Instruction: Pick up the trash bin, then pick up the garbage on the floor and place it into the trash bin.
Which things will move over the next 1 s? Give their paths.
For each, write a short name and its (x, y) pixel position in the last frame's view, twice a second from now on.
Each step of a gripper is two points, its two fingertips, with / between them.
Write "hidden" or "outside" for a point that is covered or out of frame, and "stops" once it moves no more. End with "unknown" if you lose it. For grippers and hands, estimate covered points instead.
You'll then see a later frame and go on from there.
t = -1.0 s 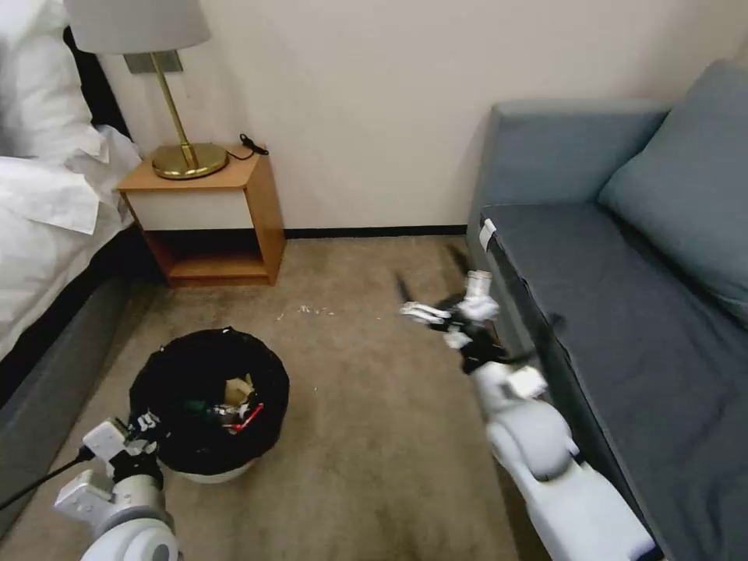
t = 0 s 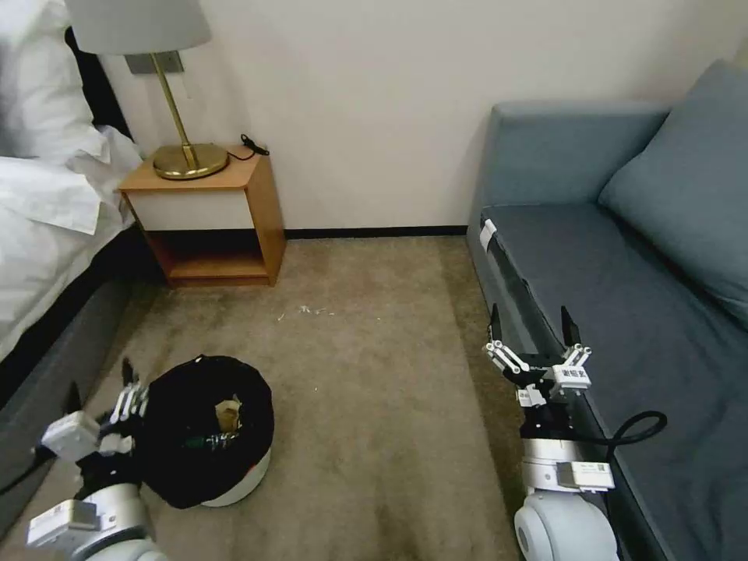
robot's left gripper: (81, 374)/(135, 351) (166, 330)/(234, 332) (155, 335)/(225, 333)
robot's right gripper: (562, 315)/(495, 312) (497, 333)/(436, 348) (494, 330)/(433, 347)

